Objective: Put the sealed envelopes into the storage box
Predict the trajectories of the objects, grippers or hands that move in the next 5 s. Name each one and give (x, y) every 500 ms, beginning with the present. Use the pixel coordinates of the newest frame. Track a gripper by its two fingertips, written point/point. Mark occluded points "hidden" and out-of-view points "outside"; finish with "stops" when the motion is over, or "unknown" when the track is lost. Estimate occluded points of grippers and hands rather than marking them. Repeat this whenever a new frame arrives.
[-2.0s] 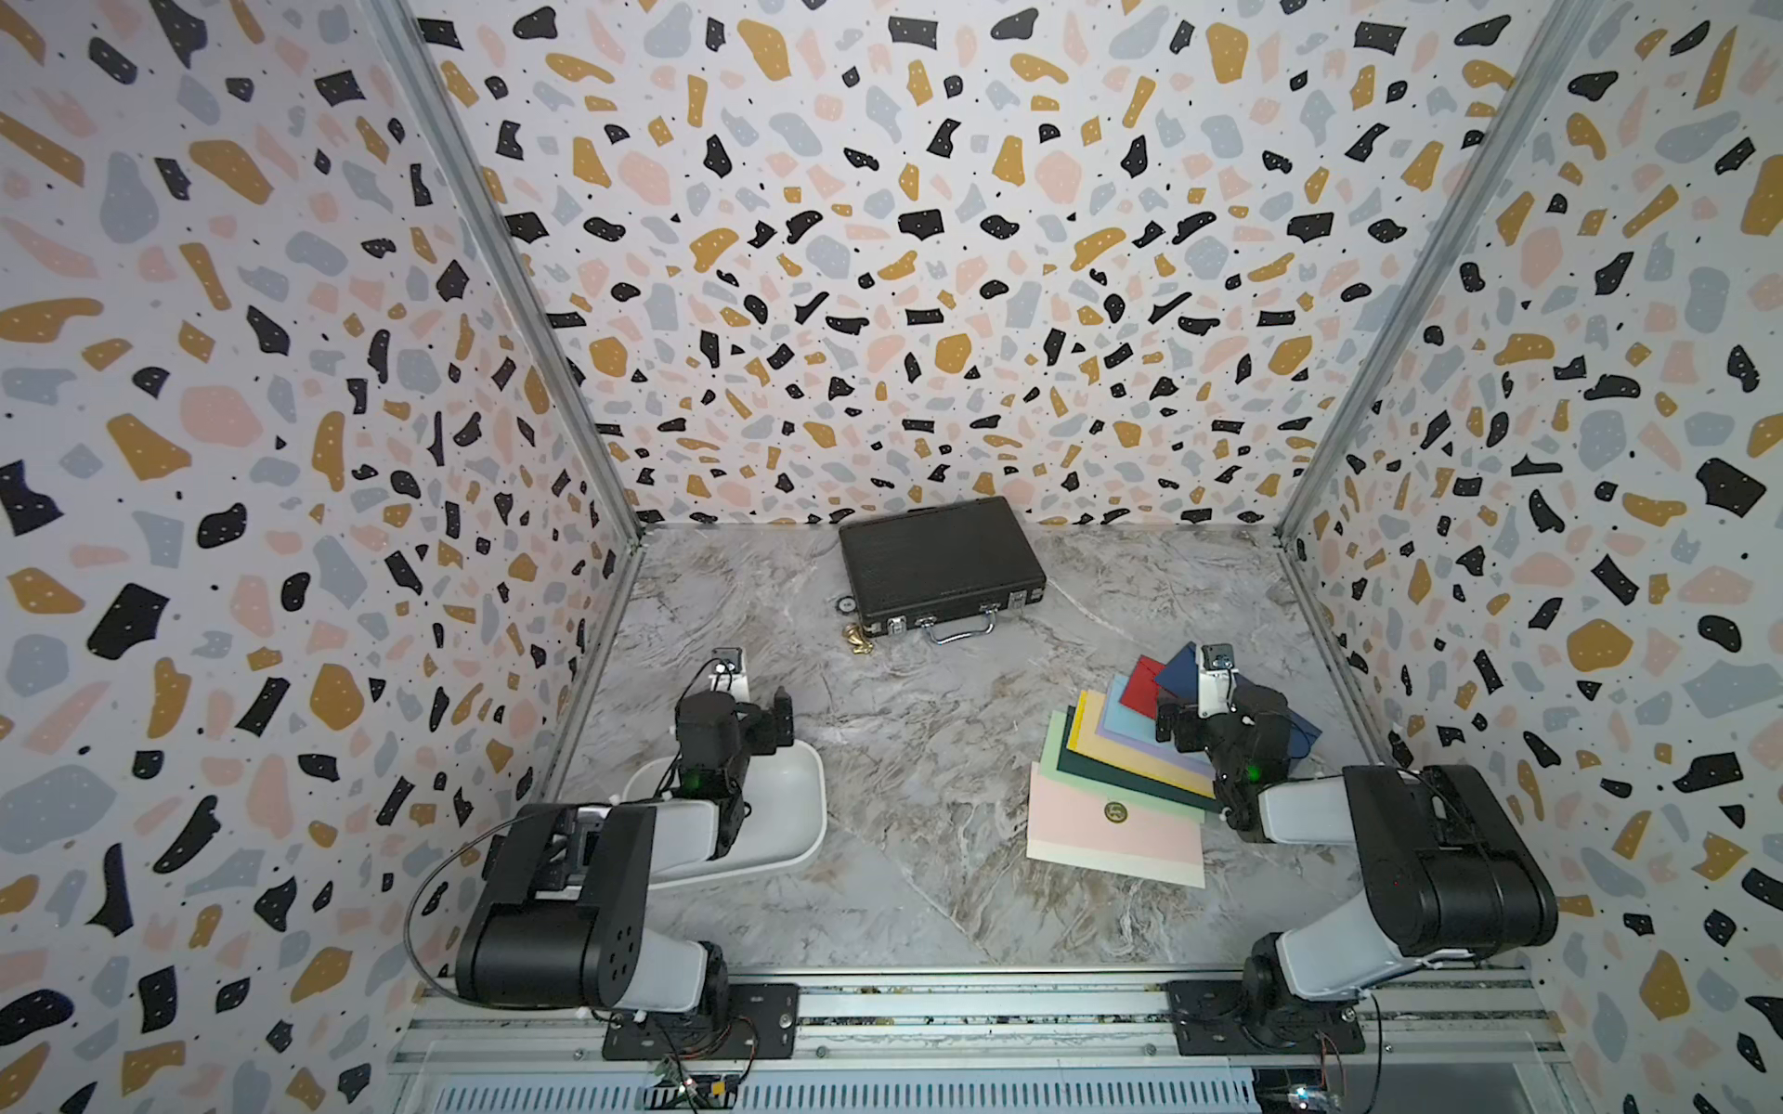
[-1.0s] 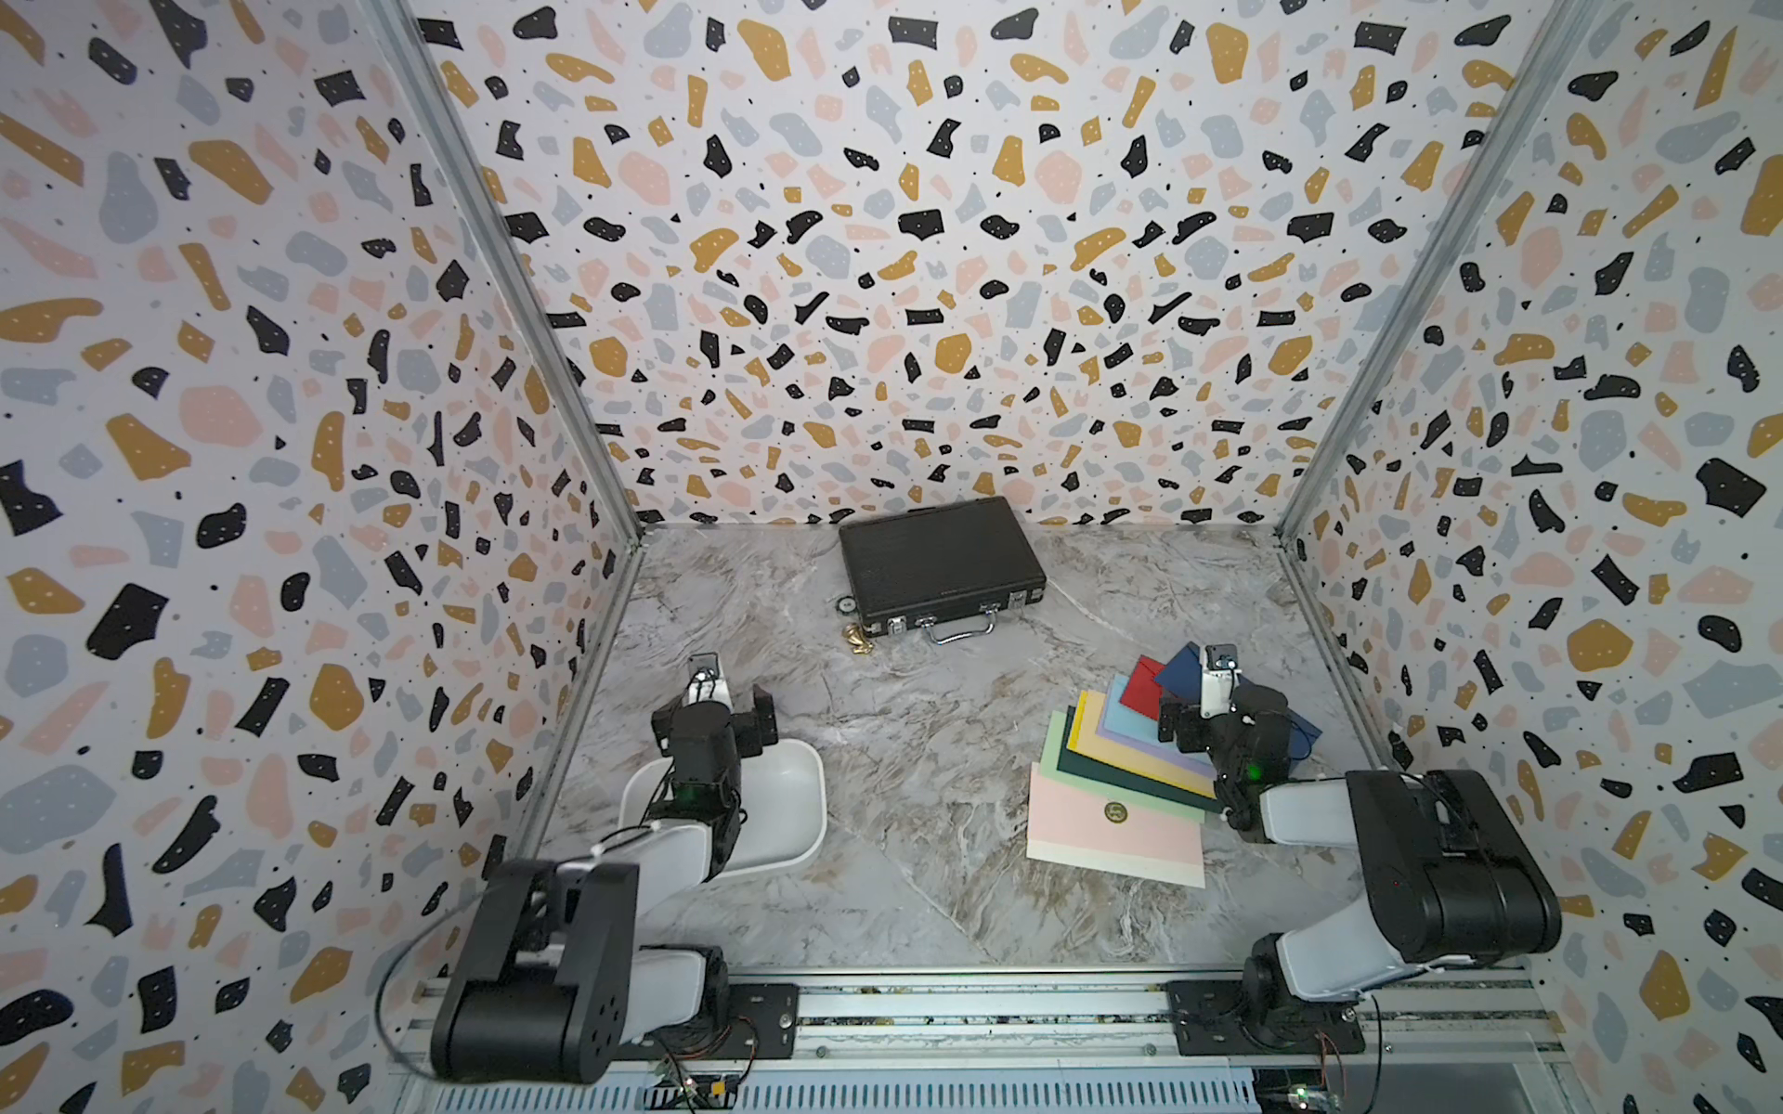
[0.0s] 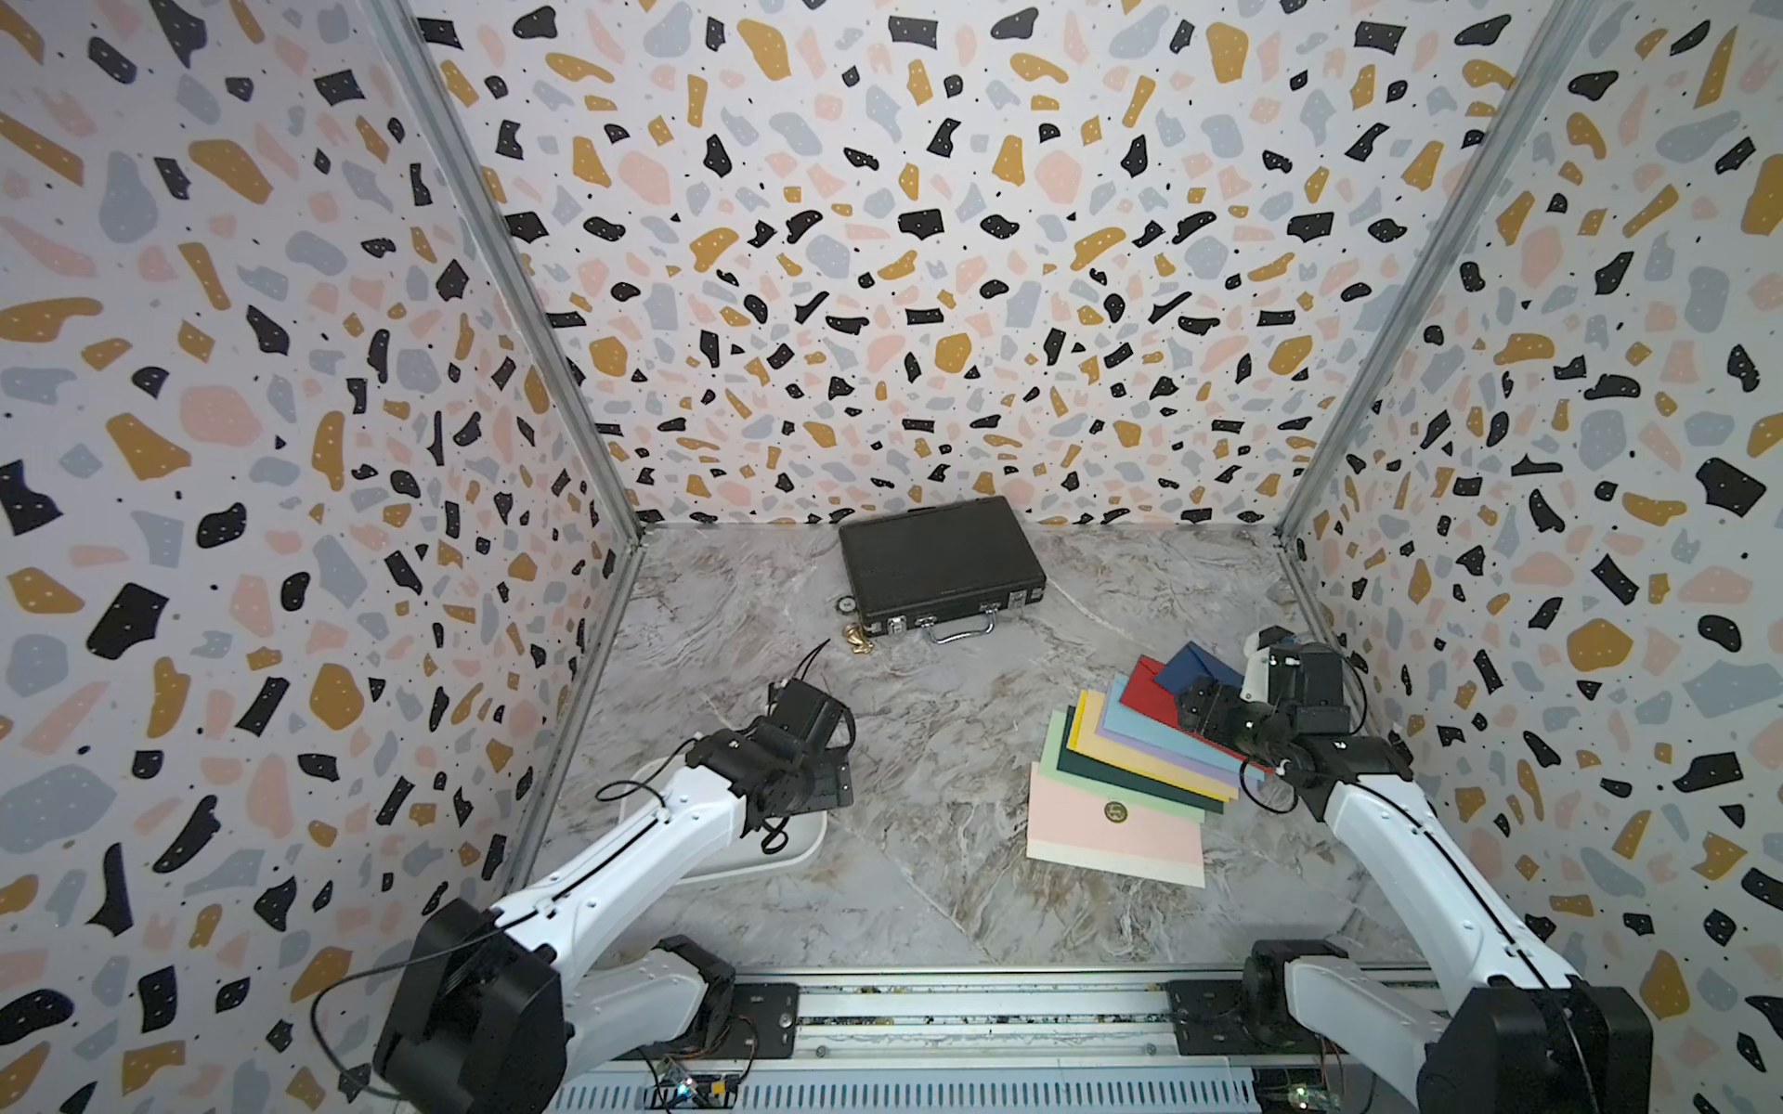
white storage box: (724, 813) (735, 791) (813, 719) stops
dark blue envelope: (1237, 707) (1237, 707) (1237, 707) (1217, 707) (1198, 707) (1114, 730) (1074, 753) (1028, 790) (1016, 805) (1021, 798) (1028, 794)
red envelope: (1195, 716) (1195, 716) (1195, 716) (1187, 719) (1178, 723) (1125, 749) (1108, 762) (1088, 781) (1081, 791) stops
light blue envelope: (1176, 727) (1176, 727) (1176, 727) (1176, 727) (1176, 727) (1137, 749) (1124, 760) (1106, 777) stops
lilac envelope: (1167, 738) (1167, 738) (1167, 738) (1167, 738) (1167, 738) (1131, 760) (1120, 770) (1103, 785) stops
yellow envelope: (1153, 746) (1153, 746) (1153, 746) (1153, 746) (1153, 746) (1125, 769) (1119, 778) (1109, 792) stops
dark green envelope: (1142, 760) (1142, 760) (1142, 760) (1142, 760) (1142, 760) (1125, 777) (1121, 786) (1113, 801) stops
left gripper: (827, 799)/(844, 797) (827, 780)/(841, 777) (897, 713)/(911, 710) (902, 731)/(908, 742) (907, 750)/(906, 774) (925, 760)/(922, 788) (925, 780)/(924, 804) (926, 799)/(926, 819) (959, 815)/(959, 837) (978, 819)/(978, 841) (985, 816)/(985, 837)
right gripper: (1187, 693)/(1184, 721) (1184, 696)/(1181, 724) (1184, 710)/(1178, 735) (1162, 693)/(1170, 712) (1140, 676)/(1161, 689) (1048, 707)/(1073, 719) (1020, 731)/(1045, 739) (983, 764)/(1007, 770) (1025, 742)/(1045, 747) (1035, 730)/(1054, 736) (1039, 721)/(1059, 730)

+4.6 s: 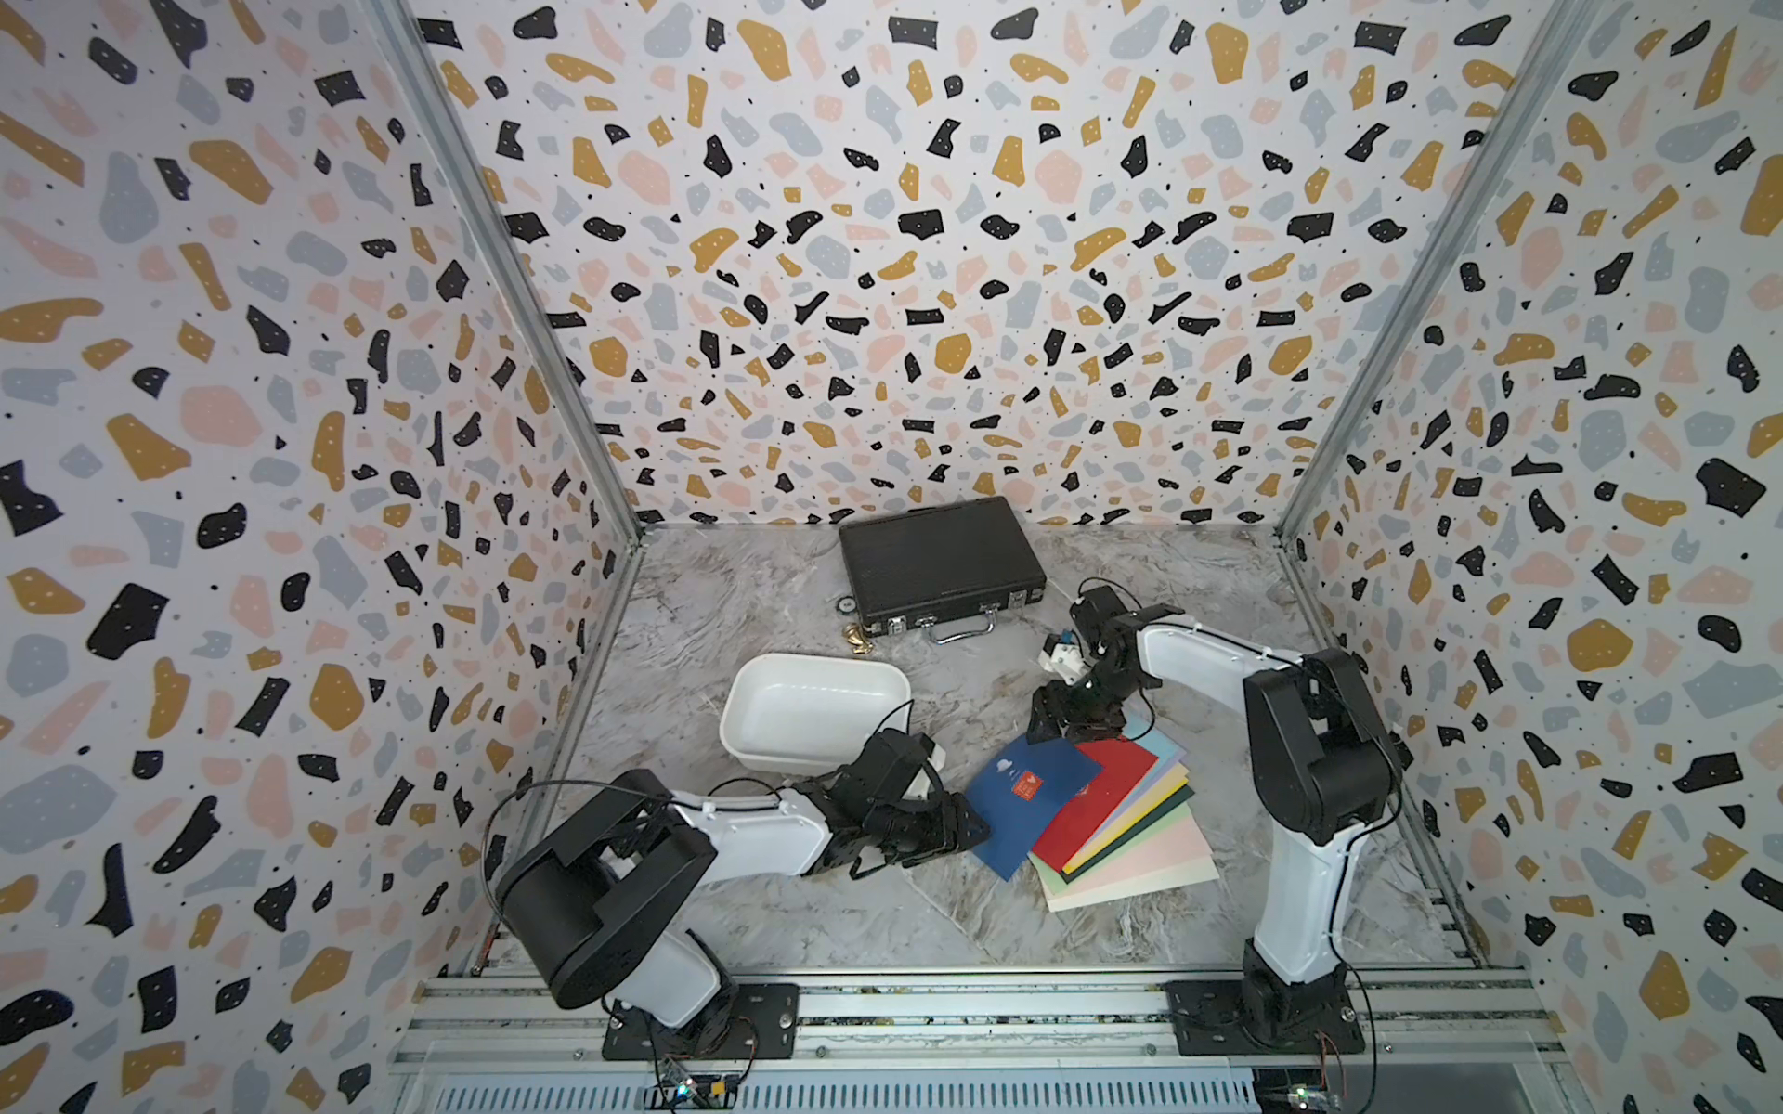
dark blue envelope: (1022, 797) (1029, 793) (1036, 791) (1042, 790) (1046, 789) (1041, 769) (1020, 753) (995, 780) (939, 761) (881, 732) (840, 698)
left gripper: (981, 819)/(981, 841) (986, 815)/(986, 836) (992, 811)/(992, 829) (1000, 807)/(1000, 822) (1002, 805)/(1002, 819) (982, 763)/(973, 788) (951, 724)/(934, 759) (956, 766)/(949, 784) (926, 756)/(924, 770) (881, 731)/(881, 745) (835, 694)/(835, 706)
right gripper: (1034, 730)/(1053, 735) (1041, 719)/(1060, 728) (1056, 716)/(1072, 729) (1078, 727)/(1089, 740) (1089, 742)/(1099, 753) (1091, 739)/(1097, 750) (1076, 735)/(1079, 746) (1054, 762)/(1057, 773) (1067, 758)/(1059, 782) (1078, 763)/(1061, 796) (1078, 784)/(1061, 815)

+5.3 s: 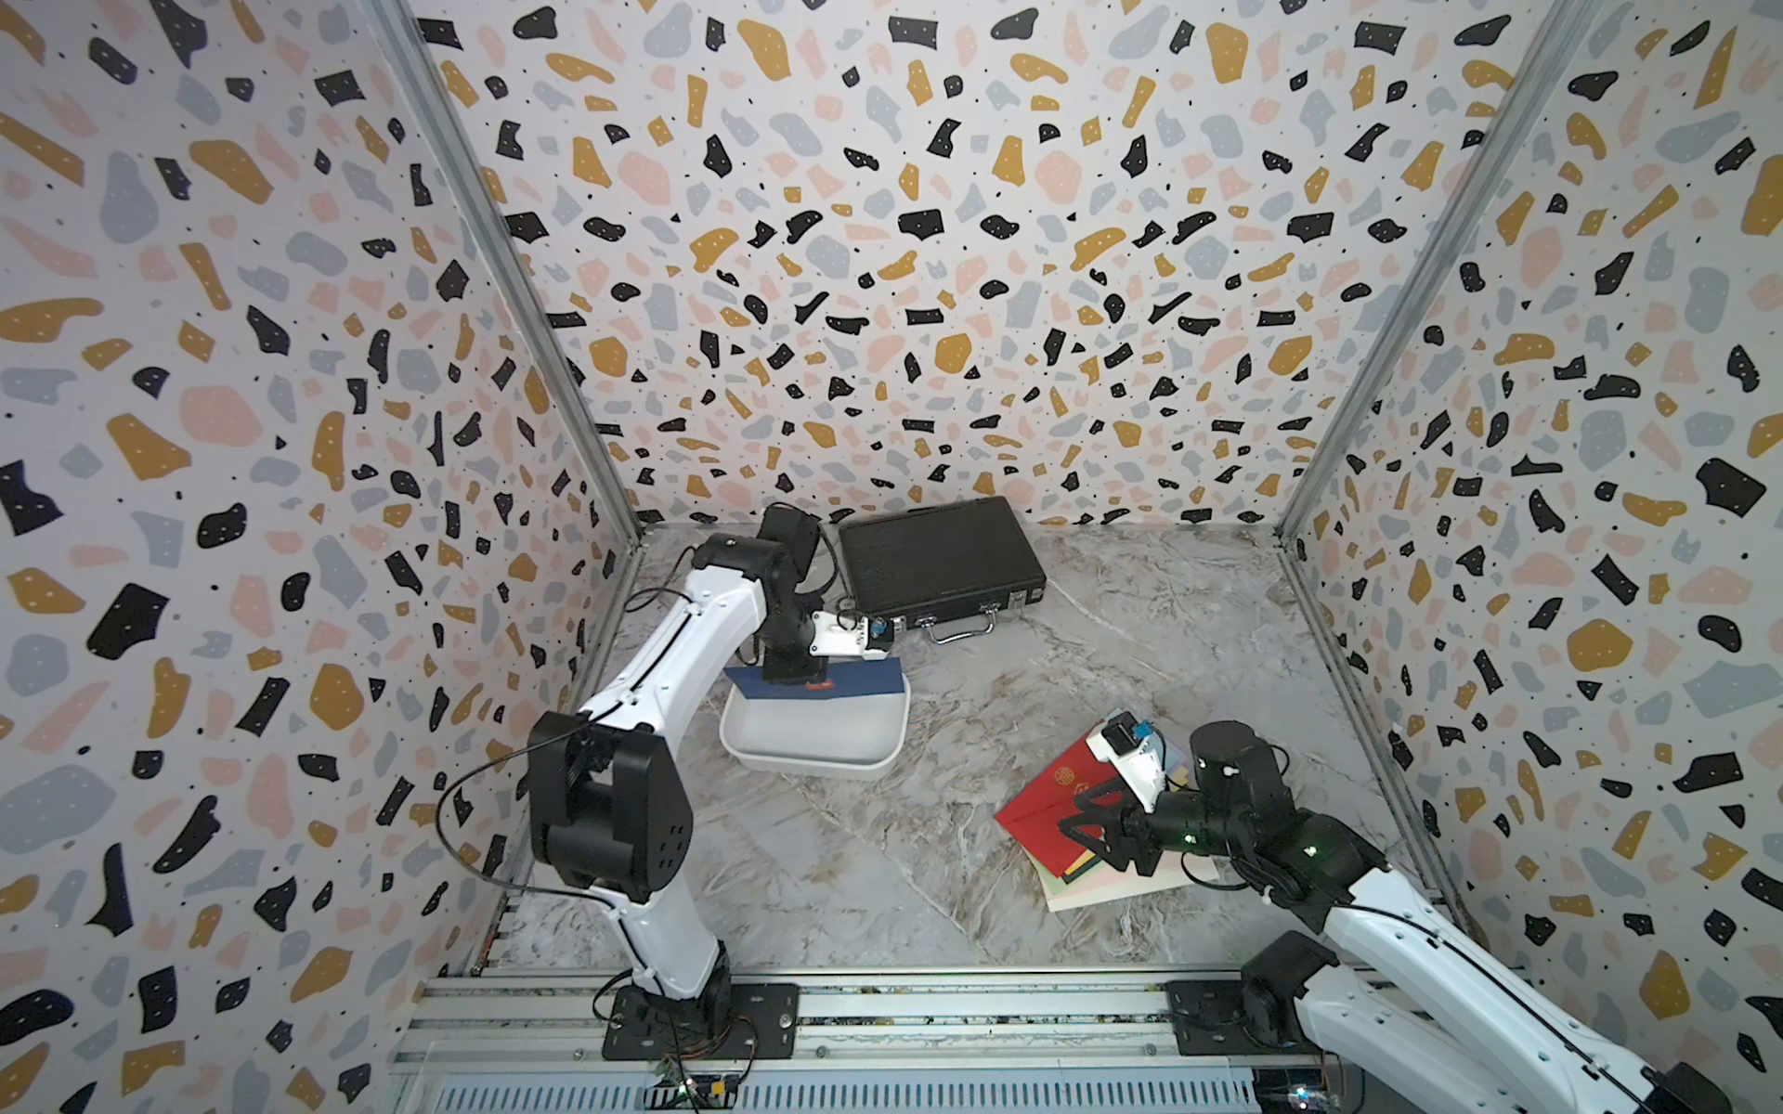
red envelope: (1073, 802) (1073, 802) (1073, 802) (1073, 802) (1073, 802) (1073, 802) (1025, 799) (1008, 810) (1014, 810) (1016, 804) (1030, 795)
light blue envelope: (1084, 797) (1084, 797) (1084, 797) (1084, 797) (1084, 797) (1084, 797) (1078, 799) (1067, 802) (1061, 802) (1055, 813) (1053, 816)
left gripper: (808, 671)/(808, 682) (808, 676)/(808, 688) (810, 667)/(810, 678) (827, 675)/(827, 689) (855, 695)/(854, 715) (883, 716)/(880, 741) (917, 830)/(917, 852) (950, 802)/(950, 824) (958, 855)/(964, 880) (984, 844)/(990, 864) (993, 839)/(997, 858)
right gripper: (1078, 797)/(1061, 827) (1076, 799)/(1059, 830) (1075, 799)/(1059, 830) (1073, 792)/(1064, 820) (1070, 780)/(1072, 804) (1067, 769)/(1081, 788) (1028, 771)/(1045, 785) (1011, 788)/(1028, 799) (1056, 735)/(1073, 749) (1052, 756)/(1066, 770) (1048, 760)/(1062, 772)

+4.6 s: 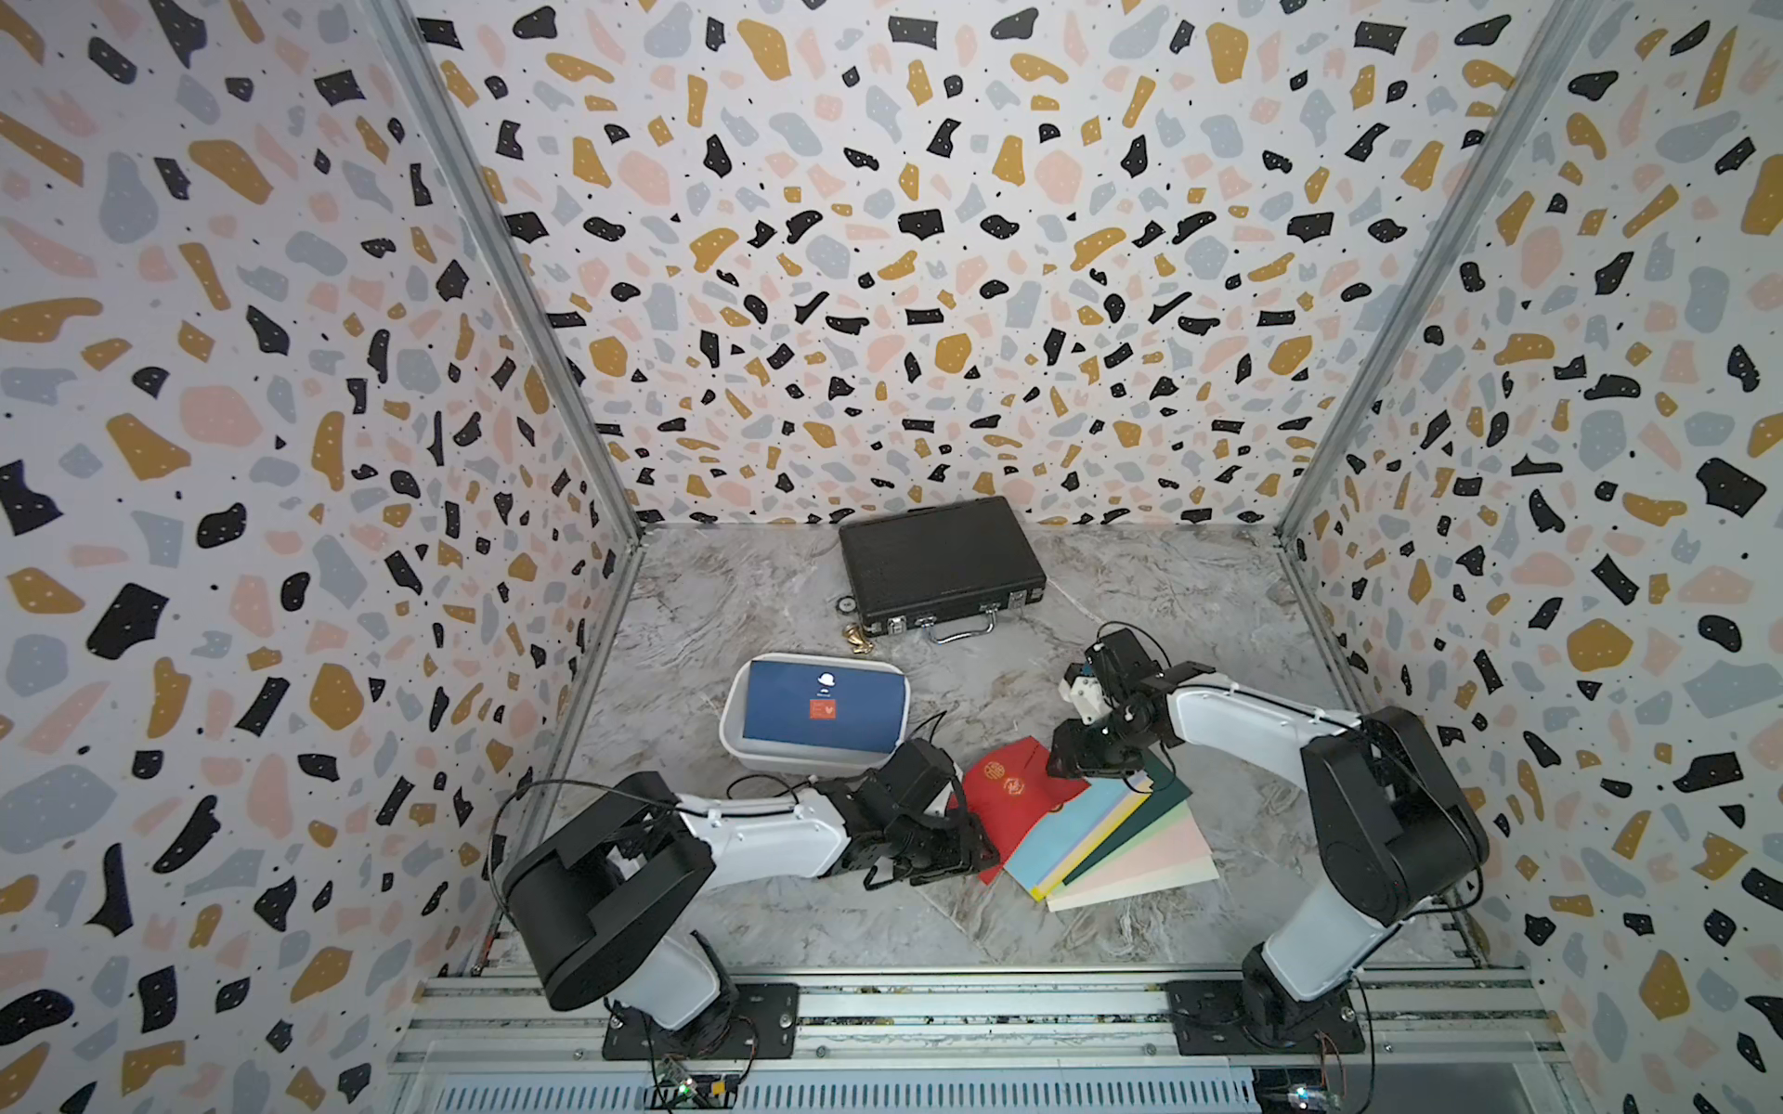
left gripper: (989, 841)/(995, 861) (995, 838)/(997, 858) (977, 835)/(979, 854) (960, 831)/(960, 851) (960, 827)/(959, 846) (972, 822)/(969, 841) stops

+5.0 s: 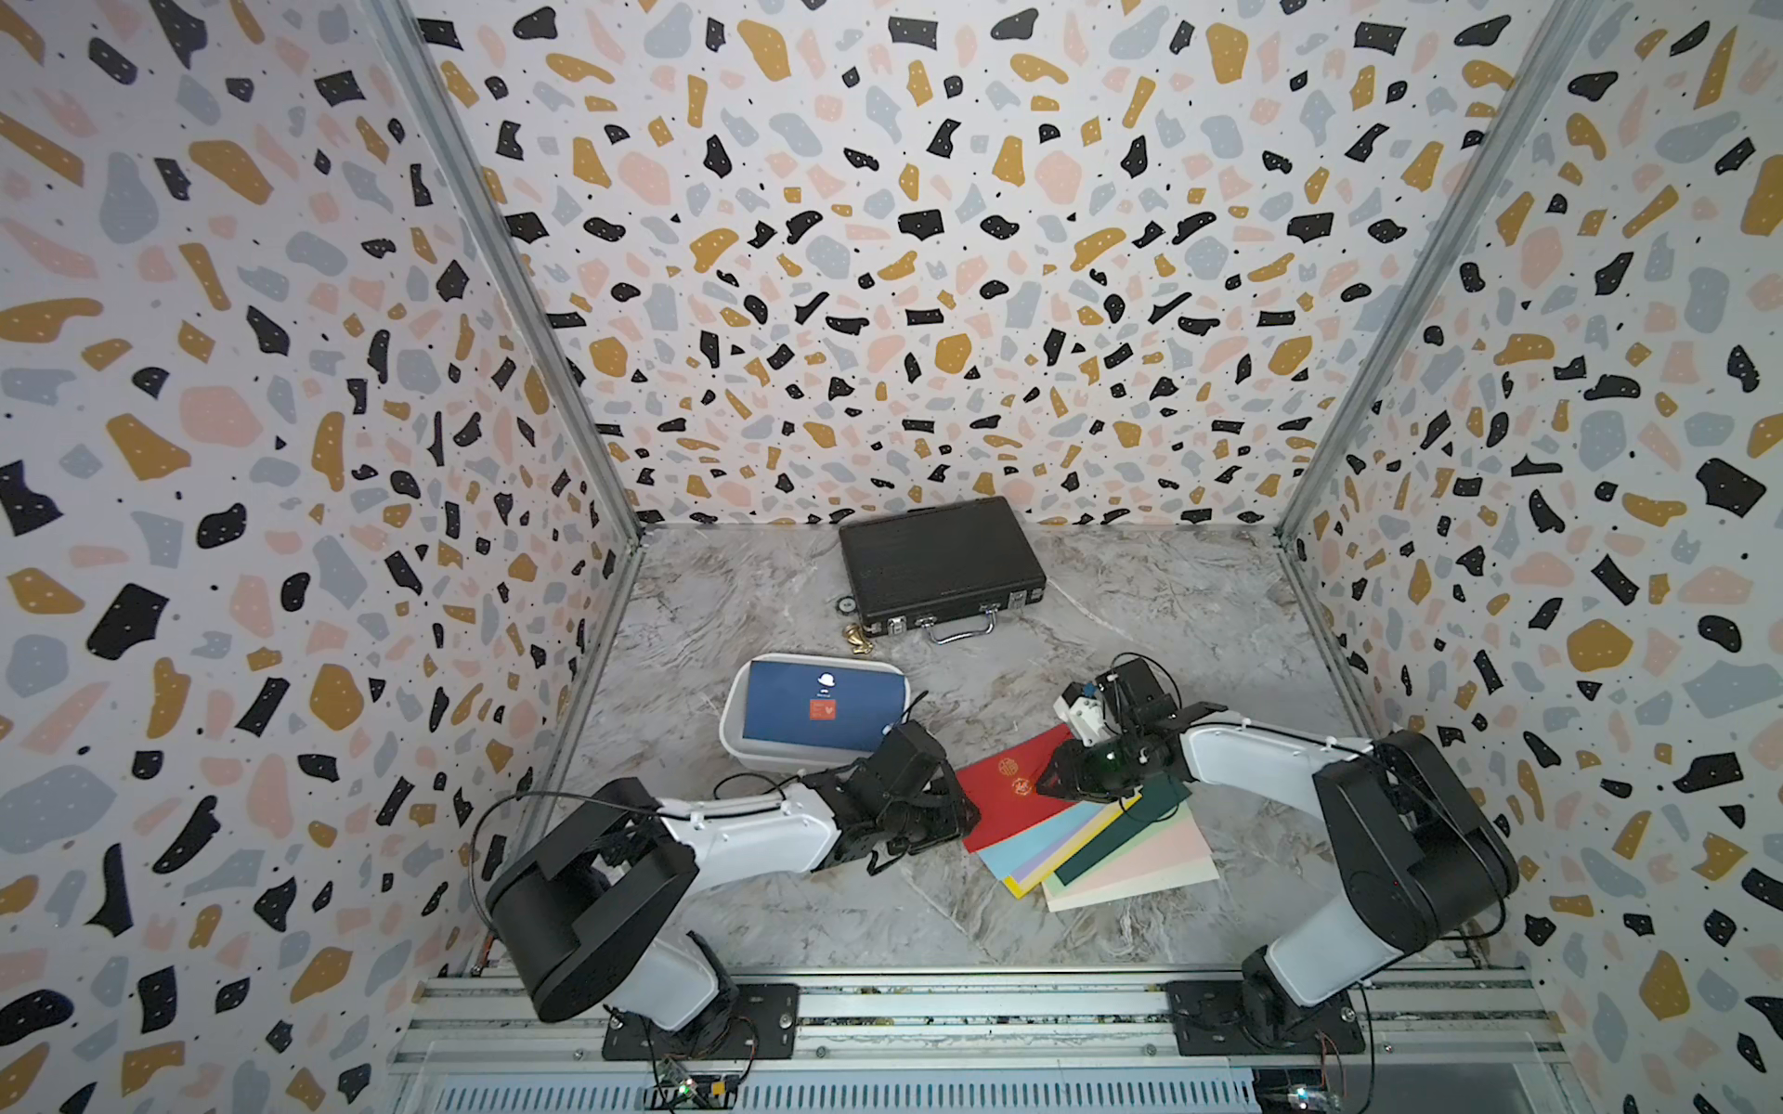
white storage box: (816, 713) (816, 713) (816, 713) (816, 713) (816, 713) (816, 713) (816, 713) (816, 713) (816, 713) (830, 713) (875, 708)
dark blue envelope: (825, 705) (825, 705) (825, 705) (825, 705) (825, 705) (825, 705) (825, 705) (825, 705) (825, 705) (833, 706) (872, 704)
red envelope: (1017, 791) (1021, 785) (1025, 780) (1002, 801) (980, 823) (975, 827) (975, 803) (920, 749) (852, 689) (835, 691) (882, 701)
left gripper: (975, 810)/(972, 827) (971, 801)/(970, 817) (967, 791)/(967, 808) (944, 806)/(943, 822) (921, 821)/(919, 835) (917, 824)/(914, 838) (872, 800)/(894, 832) (818, 790)/(855, 812) (765, 785)/(814, 789) (756, 784)/(807, 783) (787, 784)/(830, 785)
right gripper: (1039, 780)/(1053, 794) (1043, 785)/(1056, 798) (1048, 791)/(1059, 802) (1036, 782)/(1044, 807) (1025, 773)/(1028, 812) (1011, 794)/(1016, 826) (1004, 784)/(1010, 799) (943, 731)/(950, 741) (868, 670)/(876, 679) (844, 670)/(852, 678) (885, 680)/(894, 688)

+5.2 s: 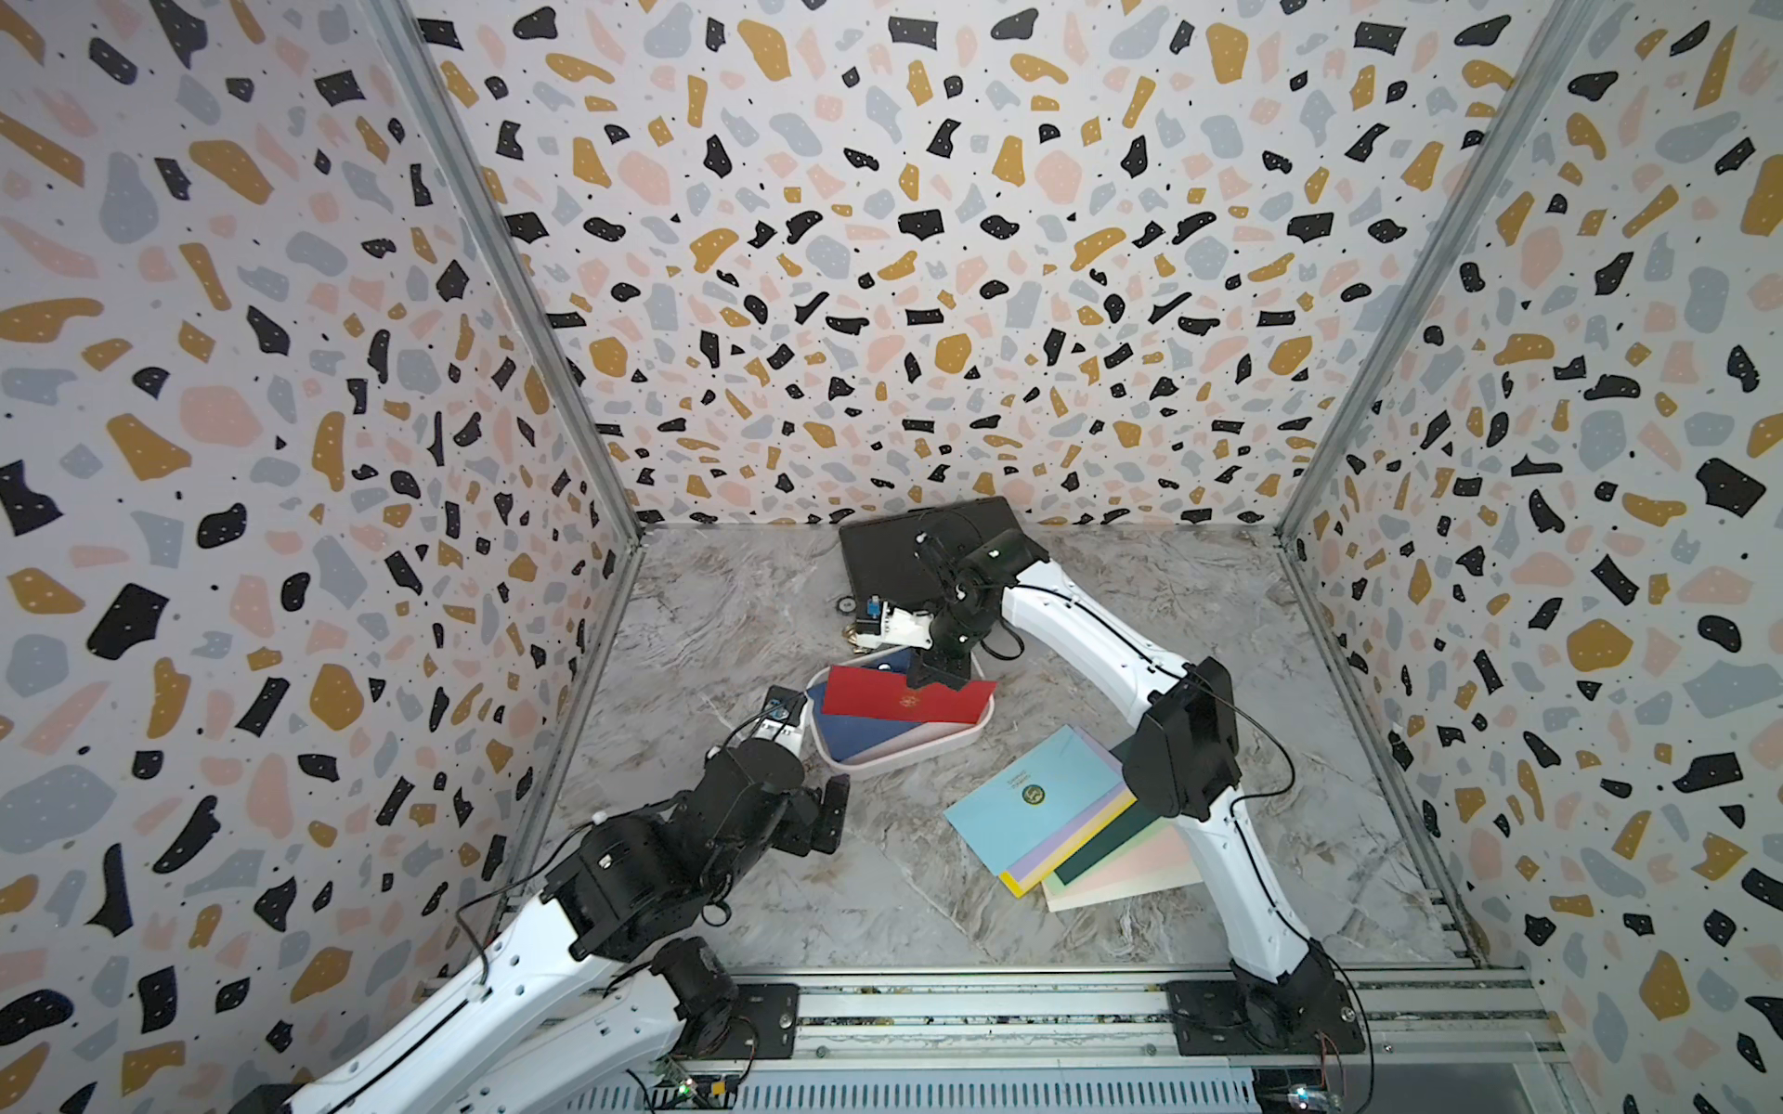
left gripper: (802, 783)/(841, 785) (811, 785)/(850, 788) (811, 788)/(848, 791) (811, 791)/(847, 794) (811, 791)/(849, 794) (811, 791)/(850, 794) (811, 791)/(850, 794) (841, 805)/(867, 817) (929, 832)/(925, 866) (968, 822)/(962, 848) (978, 822)/(969, 844)
right gripper: (911, 677)/(919, 685) (900, 677)/(908, 685) (904, 678)/(912, 687) (908, 680)/(917, 688) (905, 692)/(917, 700) (899, 695)/(914, 704) (893, 668)/(912, 680) (952, 644)/(973, 664) (1068, 709)/(1083, 729) (1076, 745)/(1090, 761) (1064, 755)/(1078, 771)

